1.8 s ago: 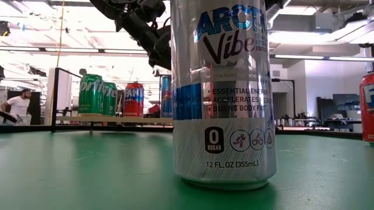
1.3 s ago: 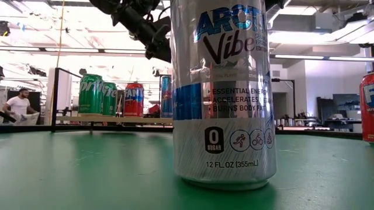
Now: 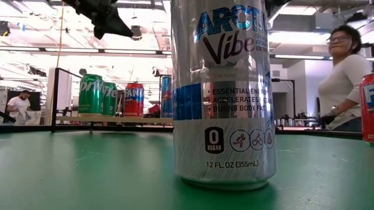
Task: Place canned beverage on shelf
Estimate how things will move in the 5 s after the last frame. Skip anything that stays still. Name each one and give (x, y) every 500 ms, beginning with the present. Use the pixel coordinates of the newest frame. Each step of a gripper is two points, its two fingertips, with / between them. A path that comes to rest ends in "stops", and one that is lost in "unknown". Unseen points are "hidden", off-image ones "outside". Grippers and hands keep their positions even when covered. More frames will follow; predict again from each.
robot's right gripper: (191, 34)/(199, 49) (193, 53)/(200, 64) (175, 43)/(182, 54) (164, 64)/(173, 72) (166, 69)/(177, 76) (168, 76)/(179, 82) (162, 72)/(174, 79) (162, 72)/(174, 78) (162, 72)/(174, 78) (161, 71)/(171, 77) (160, 69)/(167, 75)

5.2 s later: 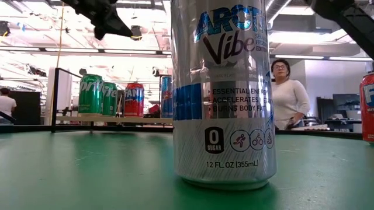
blue Red Bull can: (169, 96) (169, 96) (169, 96) (169, 96) (169, 96) (169, 96) (169, 96) (168, 96) (165, 95) (158, 95) (157, 97)
robot's left gripper: (132, 34)/(132, 34) (161, 48)/(161, 48) (171, 60)/(175, 58) (172, 72)/(179, 70) (172, 76)/(178, 73) (172, 83)/(179, 81) (170, 85)/(176, 83) (170, 85)/(175, 83) (167, 81)/(170, 80) (161, 82)/(163, 80) (161, 82)/(162, 81)
robot's right gripper: (171, 63)/(178, 72) (197, 40)/(201, 50) (212, 43)/(215, 53) (229, 35)/(231, 50) (225, 35)/(228, 51) (223, 32)/(226, 49) (223, 33)/(226, 49) (223, 33)/(226, 49) (222, 31)/(225, 48) stops

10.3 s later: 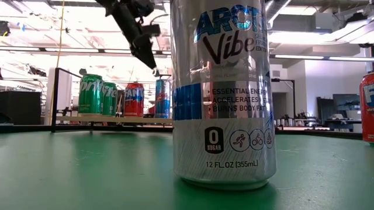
silver Celsius Arctic Vibe can: (223, 85) (223, 85) (223, 85) (223, 85) (223, 85) (220, 85) (211, 82) (188, 56) (164, 28) (172, 44) (179, 59)
robot's left gripper: (154, 68)/(156, 67) (140, 38)/(139, 27) (124, 11)/outside (119, 10)/outside (118, 10)/outside (118, 10)/outside (119, 11)/outside (119, 11)/outside (119, 11)/outside (130, 3)/outside (141, 10)/outside
robot's right gripper: (216, 8)/(218, 30) outside outside outside outside/(190, 10) outside/(190, 39) outside/(179, 36) outside/(175, 14) (168, 4)/(171, 18) (174, 28)/(175, 38) (182, 40)/(185, 49)

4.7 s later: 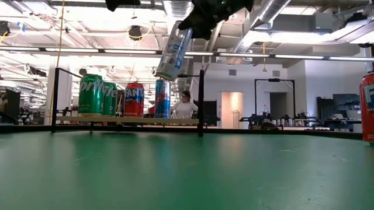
silver Celsius Arctic Vibe can: (175, 51) (180, 70) (184, 85) (188, 93) stops
robot's left gripper: (140, 1)/outside (142, 13)/outside stops
robot's right gripper: (177, 32)/(179, 41) (184, 50)/(188, 56) (181, 72)/(185, 76) (182, 76)/(187, 80) (183, 81)/(187, 85) (181, 85)/(186, 89) (184, 86)/(189, 90) (185, 87)/(190, 90) (185, 87)/(191, 91) (187, 83)/(193, 87) (195, 72)/(200, 78)

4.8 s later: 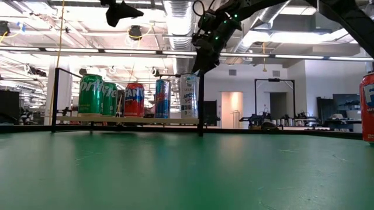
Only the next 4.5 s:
robot's left gripper: (144, 13)/outside (144, 11)/outside (143, 5)/outside outside outside outside outside stops
robot's right gripper: (190, 77)/(196, 81) (204, 53)/(208, 66) outside/(252, 18) outside outside outside outside outside outside outside

